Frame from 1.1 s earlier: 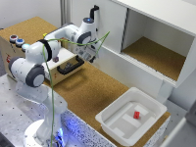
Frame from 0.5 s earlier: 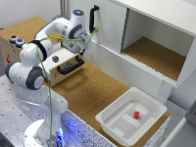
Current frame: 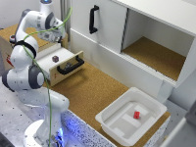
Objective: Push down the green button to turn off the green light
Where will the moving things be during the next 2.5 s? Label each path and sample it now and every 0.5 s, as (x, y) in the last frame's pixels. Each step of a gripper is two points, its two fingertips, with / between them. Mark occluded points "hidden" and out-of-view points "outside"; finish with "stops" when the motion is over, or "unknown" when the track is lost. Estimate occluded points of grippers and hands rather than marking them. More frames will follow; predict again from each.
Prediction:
gripper: (57, 40)/(46, 37) (39, 37)/(27, 36) (30, 37)/(18, 38) (26, 37)/(19, 38) (25, 39)/(24, 39) (27, 40)/(27, 40)

